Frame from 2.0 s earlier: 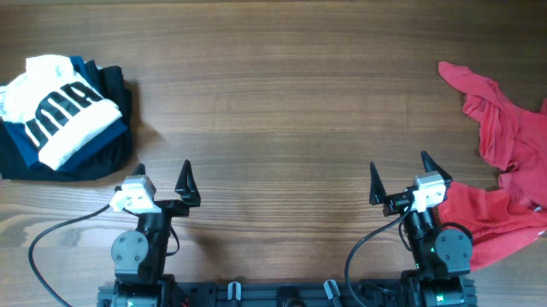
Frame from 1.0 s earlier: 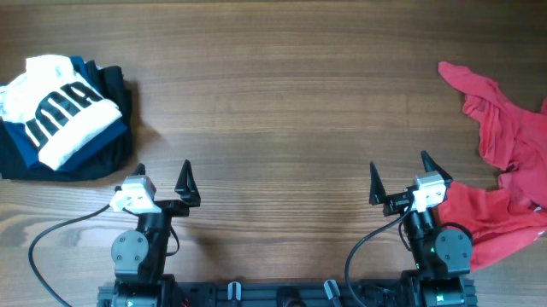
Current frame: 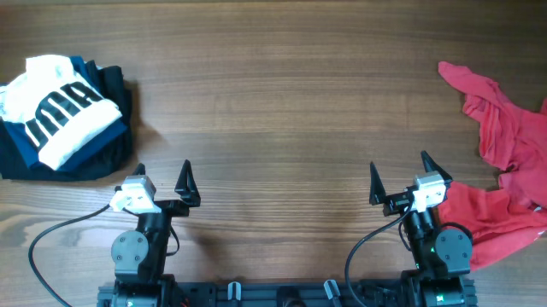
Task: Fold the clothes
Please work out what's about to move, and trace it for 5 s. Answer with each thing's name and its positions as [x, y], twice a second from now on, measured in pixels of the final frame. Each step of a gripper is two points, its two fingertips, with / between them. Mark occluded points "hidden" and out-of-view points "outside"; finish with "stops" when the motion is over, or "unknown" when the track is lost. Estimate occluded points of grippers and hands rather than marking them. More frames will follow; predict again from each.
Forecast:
red t-shirt: [508, 171] [508, 171] [508, 171] [508, 171] [508, 171] [508, 171] [508, 171] [508, 171] [508, 171] [474, 162] [425, 152]
robot's left gripper: [145, 166]/[188, 165] [145, 166]/[188, 165] [151, 173]/[192, 170] [151, 178]/[192, 169] [152, 176]/[193, 166] [152, 176]/[193, 166] [152, 176]/[193, 166] [152, 176]/[193, 165] [152, 173]/[193, 163] [151, 169]/[192, 159] [151, 168]/[192, 158]
robot's right gripper: [374, 164]/[420, 153] [373, 164]/[419, 153] [374, 159]/[417, 154] [382, 157]/[426, 164] [428, 169]/[468, 196] [434, 190]/[469, 216] [440, 195]/[468, 221] [452, 203]/[462, 214] [454, 208]/[454, 208] [358, 172]/[359, 172] [259, 163]/[267, 159]

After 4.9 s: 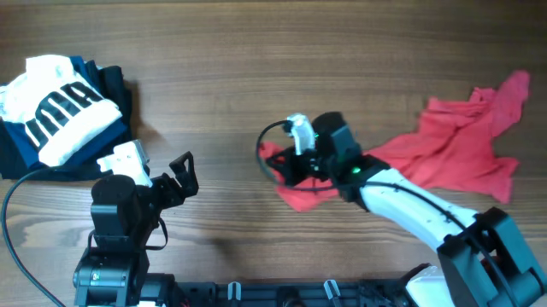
red t-shirt: [427, 152] [416, 152] [415, 152] [415, 152] [401, 149] [379, 144] [366, 141] [357, 139] [284, 142] [266, 152] [264, 158]
robot's left gripper: [151, 168]/[192, 158] [151, 167]/[192, 157] [183, 154]/[220, 147] [251, 160]/[283, 162] [280, 153]/[280, 153] [214, 130]/[214, 130] [212, 135]/[212, 135] [207, 107]/[207, 107] [160, 57]/[160, 57] [161, 123]/[197, 106] [219, 165]/[252, 155]
robot's right gripper: [267, 161]/[269, 161] [284, 143]/[313, 140] [371, 144]/[406, 159] [382, 150]/[420, 167] [383, 152]/[420, 169] [396, 156]/[434, 177] [403, 167]/[434, 186] [381, 184]/[381, 184] [317, 206]/[317, 206] [290, 204]/[302, 198] [357, 168]/[382, 176]

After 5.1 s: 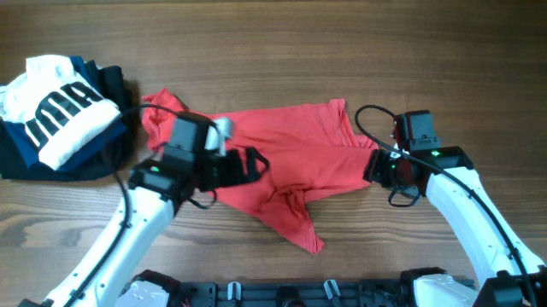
robot's left gripper: [233, 173]/[268, 167] [256, 209]/[294, 203] [279, 210]/[280, 210] [242, 194]/[242, 194] [230, 177]/[231, 177] [230, 178]/[231, 178] [229, 178]/[231, 178] [230, 177]/[231, 177] [227, 180]/[234, 179] [223, 185]/[235, 183] [211, 211]/[233, 204]
robot's right gripper: [367, 171]/[391, 181] [368, 175]/[393, 186] [378, 173]/[378, 174] [413, 162]/[413, 162] [376, 175]/[397, 186] [349, 204]/[367, 213] [358, 206]/[358, 206] [373, 179]/[373, 179] [440, 138]/[441, 138] [418, 148]/[427, 153] [363, 191]/[377, 197]

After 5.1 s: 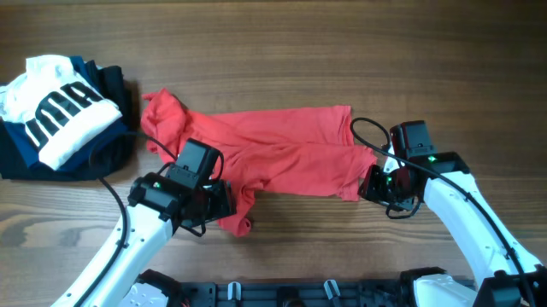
red t-shirt: [255, 153] [255, 153] [255, 153] [255, 152] [254, 150] [261, 147] [283, 143] [302, 137] [313, 115] [323, 88] [333, 61]
robot's left gripper: [211, 211]/[233, 204] [212, 215]/[238, 207] [215, 216]/[235, 209] [217, 215]/[238, 208] [229, 212]/[229, 212] [224, 185]/[224, 185] [190, 164]/[190, 164] [209, 144]/[209, 144] [162, 99]/[162, 99] [176, 97]/[176, 97] outside
robot's right gripper: [360, 192]/[375, 197] [354, 190]/[368, 195] [347, 194]/[361, 199] [344, 191]/[349, 192] [349, 196]/[349, 196] [423, 131]/[423, 131] [460, 138]/[460, 138] [462, 137]/[462, 137] [523, 72]/[523, 72] [513, 84]/[513, 84] outside

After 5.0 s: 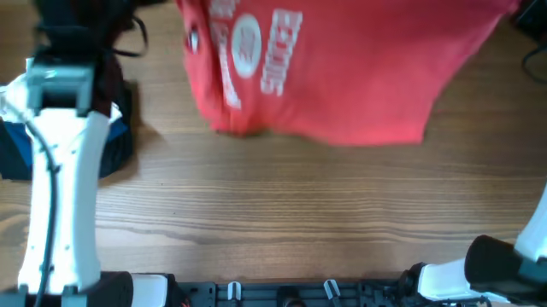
red t-shirt: [333, 60] [324, 91] [315, 122] [312, 127] [309, 133] [309, 133] [309, 133] [305, 123] [288, 121] [298, 141] [314, 79]
robot's left gripper: outside [195, 91]/[196, 91] [236, 180]/[236, 180] [239, 212]/[262, 210] [226, 208]/[251, 202] [234, 218]/[256, 211] [250, 221]/[250, 221] [222, 162]/[222, 162] [148, 128]/[148, 128] [138, 111]/[138, 111] [186, 36]/[186, 36]
robot's right gripper: outside [499, 69]/[499, 69] [486, 132]/[486, 133] [490, 132]/[490, 132] [490, 131]/[490, 131] [490, 131]/[490, 131] [490, 131]/[490, 131] [475, 122]/[475, 122] [514, 107]/[514, 107] [542, 81]/[543, 81] [461, 48]/[461, 48]

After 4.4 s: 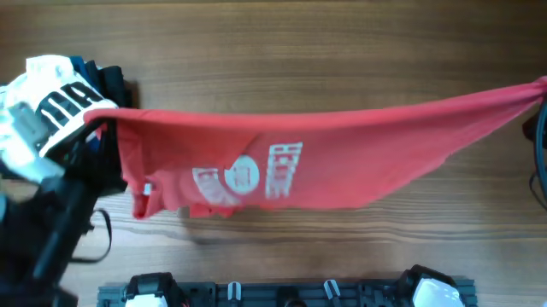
red t-shirt: [295, 153] [311, 91] [327, 29] [321, 34] [301, 84] [304, 109] [305, 116] [302, 119] [302, 116] [302, 112] [303, 107]
robot's left gripper: [132, 122]/[132, 122] [177, 45]/[177, 45] outside [174, 70]/[174, 70] [189, 137]/[189, 137] [192, 190]/[192, 190] [179, 198]/[179, 197] [175, 199]/[175, 199] [177, 165]/[177, 165] [180, 150]/[180, 150] [180, 136]/[180, 135]
robot's right gripper: outside [470, 54]/[471, 55] outside [483, 45]/[483, 45] [457, 121]/[458, 121] [450, 168]/[450, 168] [464, 174]/[464, 174] [461, 178]/[461, 178] [458, 146]/[459, 146] [451, 134]/[451, 134] [445, 134]/[445, 134]

